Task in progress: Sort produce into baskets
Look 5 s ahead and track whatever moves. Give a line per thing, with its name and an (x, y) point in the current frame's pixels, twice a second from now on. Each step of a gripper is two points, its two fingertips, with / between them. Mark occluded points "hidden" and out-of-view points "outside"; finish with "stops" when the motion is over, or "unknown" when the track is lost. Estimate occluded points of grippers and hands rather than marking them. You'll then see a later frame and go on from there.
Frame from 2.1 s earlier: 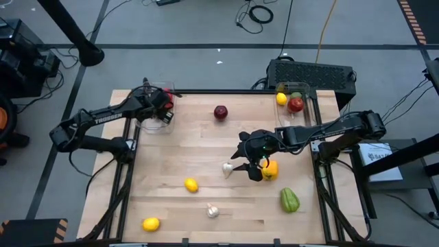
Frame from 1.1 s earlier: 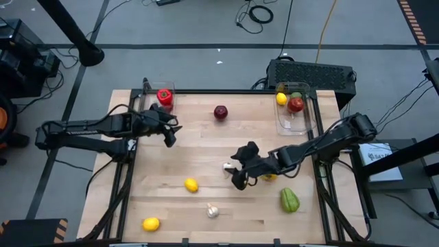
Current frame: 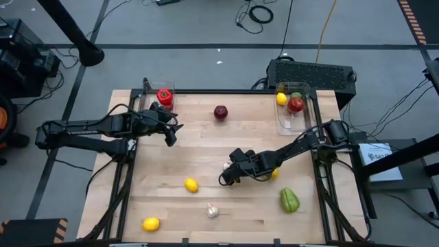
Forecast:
white garlic bulb: (228, 169) hidden hidden hidden hidden (189, 93) (173, 101) (167, 106) (160, 120) (158, 123) hidden
robot's left gripper: (178, 115)/(183, 125) (178, 115)/(183, 125) (178, 115)/(183, 125) (178, 115)/(183, 125) (166, 111)/(172, 121) (154, 107)/(159, 116) (152, 106)/(158, 115) (152, 106)/(158, 115) (152, 105)/(158, 114) (152, 106)/(158, 115) (164, 111)/(169, 121)
robot's right gripper: (224, 171)/(234, 162) (225, 171)/(232, 161) (227, 170)/(232, 162) (220, 170)/(224, 163) (195, 136)/(200, 127) (183, 96)/(189, 88) (167, 102)/(172, 94) (162, 108)/(168, 101) (161, 112)/(168, 103) (174, 128)/(178, 117) (219, 160)/(220, 145)

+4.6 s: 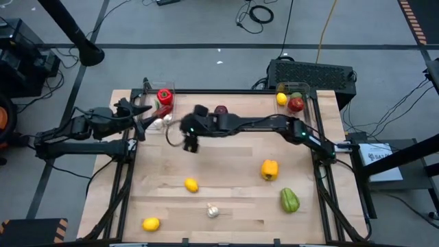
oval yellow lemon: (191, 185) (191, 185) (191, 185) (191, 185) (191, 185) (191, 185) (191, 185) (191, 185) (193, 183) (202, 180) (209, 155)
robot's left gripper: (153, 107)/(158, 116) (170, 113)/(174, 124) (187, 131)/(187, 144) (188, 144)/(189, 156) (188, 174)/(185, 186) (187, 181)/(184, 196) (191, 177)/(186, 193) (194, 178)/(188, 191) (194, 177)/(191, 187) (203, 173)/(201, 184) (209, 144)/(211, 154)
robot's right gripper: (184, 134)/(188, 122) (221, 166)/(220, 152) (240, 172)/(240, 161) (257, 161)/(260, 154) (253, 164)/(257, 154) (255, 170)/(259, 160) (255, 169)/(258, 159) (254, 170)/(257, 159) (241, 172)/(243, 161) (232, 174)/(232, 162) (227, 158)/(231, 147)

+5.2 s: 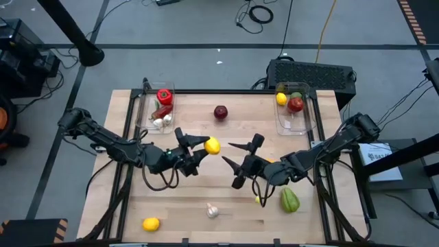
oval yellow lemon: (212, 145) (218, 146) (220, 145) (220, 145) (228, 138) (257, 113) hidden hidden hidden hidden hidden
robot's left gripper: (211, 138)/(214, 148) (216, 140)/(219, 148) (219, 138)/(222, 147) (219, 138)/(222, 147) (213, 131)/(219, 144) (204, 124)/(212, 138) (211, 132)/(217, 148) (215, 133)/(218, 151) (215, 132)/(218, 149) (210, 150)/(213, 168) (180, 191)/(176, 210)
robot's right gripper: (223, 156)/(229, 143) (219, 157)/(229, 136) (216, 154)/(224, 137) (217, 150)/(223, 138) (220, 146)/(226, 135) (256, 110)/(265, 103) (280, 99)/(290, 95) (279, 106)/(290, 102) (274, 104)/(286, 99) (261, 125)/(270, 114) (251, 133)/(259, 121)

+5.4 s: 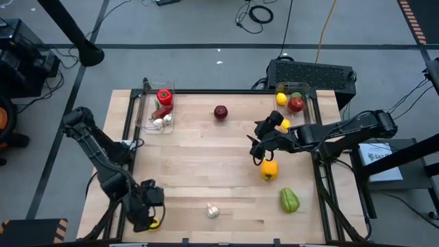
robot's left gripper: (159, 204)/(157, 223) (156, 219)/(155, 238) (148, 214)/(148, 232) (139, 218)/(140, 237) (138, 216)/(132, 236) (137, 217)/(135, 236) (133, 215)/(133, 234) (132, 216)/(131, 235) (134, 212)/(129, 230) (136, 214)/(132, 226) (144, 208)/(141, 220)

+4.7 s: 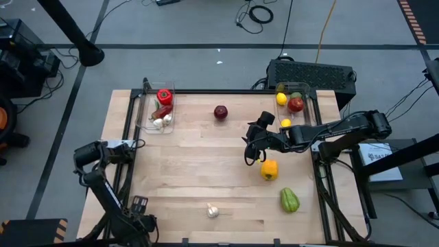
round yellow lemon: hidden (190, 190) (205, 182) (233, 166) (252, 162) (256, 167) (257, 165) (257, 165) (257, 145) (264, 111) (280, 88)
robot's left gripper: (138, 213)/(134, 225) (163, 201)/(160, 212) (223, 177)/(219, 188) (249, 150)/(243, 164) (257, 159)/(250, 173) (261, 161)/(255, 176) (260, 157)/(256, 172) (259, 154)/(254, 171) (228, 132)/(227, 157) (194, 140)/(197, 161) (188, 141)/(192, 160)
robot's right gripper: (242, 136)/(248, 124) (240, 139)/(245, 126) (244, 151)/(247, 138) (247, 157)/(251, 142) (243, 160)/(248, 142) (249, 170)/(254, 152) (250, 170)/(253, 156) (250, 169)/(252, 157) (251, 157)/(256, 146) (260, 107)/(267, 100) (279, 90)/(286, 85)

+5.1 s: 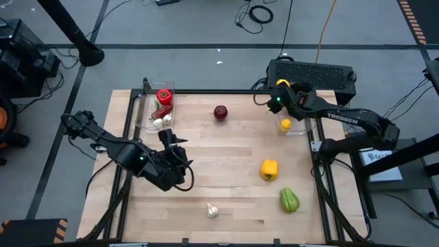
round yellow lemon: (283, 86) (292, 85) hidden hidden (285, 96) stops
robot's left gripper: (188, 141)/(192, 160) (187, 141)/(192, 160) (190, 142)/(194, 161) (193, 143)/(196, 162) (205, 145)/(207, 164) (216, 120)/(219, 138) (219, 98)/(228, 113) (217, 98)/(226, 108) (216, 102)/(223, 110) stops
robot's right gripper: (281, 91)/(289, 86) (291, 89)/(299, 86) (291, 90)/(302, 87) (286, 91)/(297, 87) (268, 111)/(278, 104) (264, 127)/(271, 118) (263, 134)/(270, 123) stops

